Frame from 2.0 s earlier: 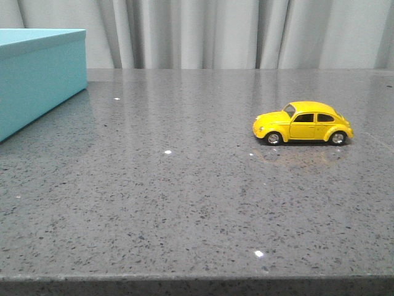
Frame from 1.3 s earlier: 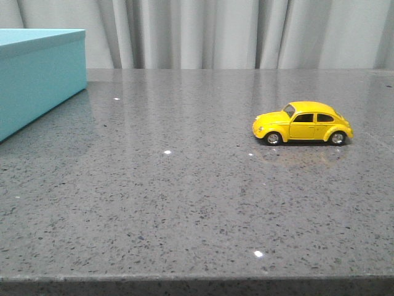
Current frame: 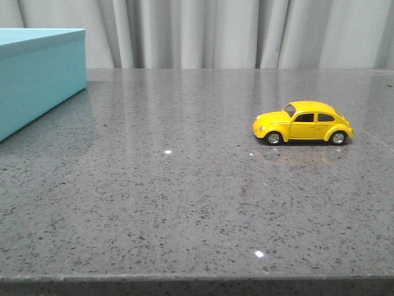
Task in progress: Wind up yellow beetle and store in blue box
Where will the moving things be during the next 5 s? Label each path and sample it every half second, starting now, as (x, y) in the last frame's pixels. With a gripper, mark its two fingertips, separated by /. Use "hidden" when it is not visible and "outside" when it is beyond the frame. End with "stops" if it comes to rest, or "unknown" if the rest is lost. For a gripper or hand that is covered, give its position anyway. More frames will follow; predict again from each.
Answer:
yellow toy beetle car: (303, 123) (303, 123) (303, 123) (303, 123) (303, 123) (303, 123) (303, 123) (301, 123) (302, 123) (321, 123) (362, 123)
right gripper: outside outside outside outside (374, 53)/(393, 59) (307, 78)/(356, 82) (291, 96)/(337, 99) (288, 108)/(338, 110) (288, 114)/(341, 115) (307, 115)/(360, 116) (362, 95)/(393, 96)

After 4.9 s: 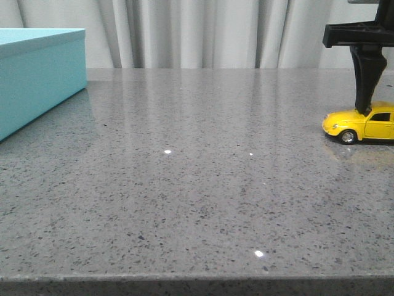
yellow toy beetle car: (376, 123) (309, 121) (191, 118) (73, 115) (73, 115) (73, 115) (73, 115) (79, 99) hidden hidden hidden
left gripper: outside outside outside outside outside outside (83, 128)/(88, 114) (90, 107)/(94, 95) outside outside outside
right gripper: (363, 115)/(393, 115) (362, 18)/(393, 20) outside outside outside outside outside outside outside outside outside

